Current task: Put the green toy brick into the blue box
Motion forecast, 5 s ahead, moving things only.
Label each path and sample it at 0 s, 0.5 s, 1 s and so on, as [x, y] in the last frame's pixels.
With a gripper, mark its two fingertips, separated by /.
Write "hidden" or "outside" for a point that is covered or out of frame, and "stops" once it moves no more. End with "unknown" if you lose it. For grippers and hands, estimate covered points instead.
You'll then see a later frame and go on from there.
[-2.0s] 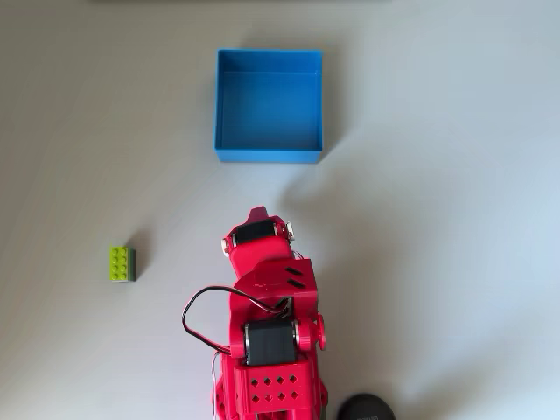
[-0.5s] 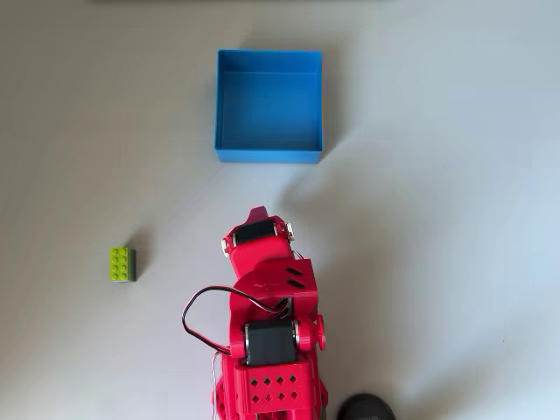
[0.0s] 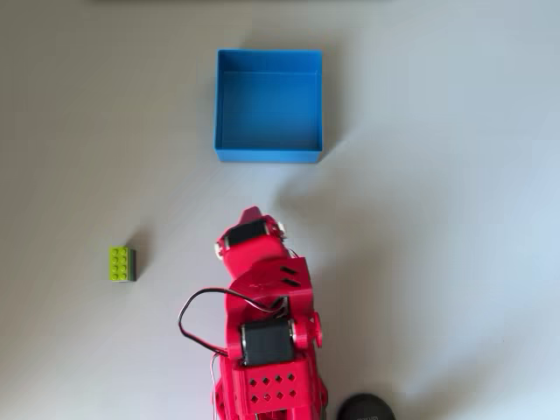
red robot gripper: [253, 212]/[250, 207] [215, 192]/[211, 188] [136, 183]/[130, 177] [130, 222]/[146, 200] [117, 255]/[149, 230] [108, 269]/[147, 247] [106, 267]/[144, 246] [109, 269]/[148, 253] [112, 270]/[139, 260] [66, 258]/[90, 246] [73, 209]/[96, 194]

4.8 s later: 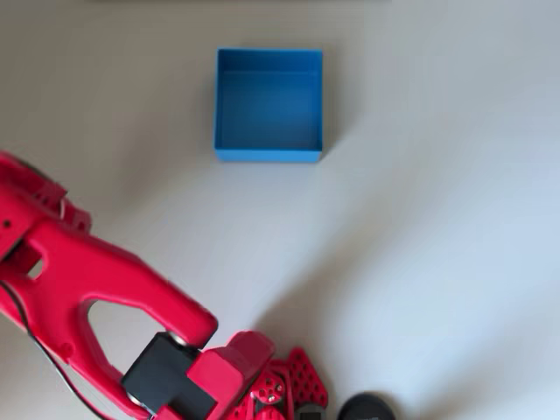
red robot gripper: [50, 244]/[74, 231] [107, 157]/[129, 138] [190, 108]/[213, 92] [237, 96]/[261, 85] [242, 99]/[265, 87] [235, 100]/[268, 83] [227, 88]/[263, 70] [203, 76]/[236, 57] [217, 117]/[240, 101] [241, 169]/[252, 159] [266, 222]/[264, 218]

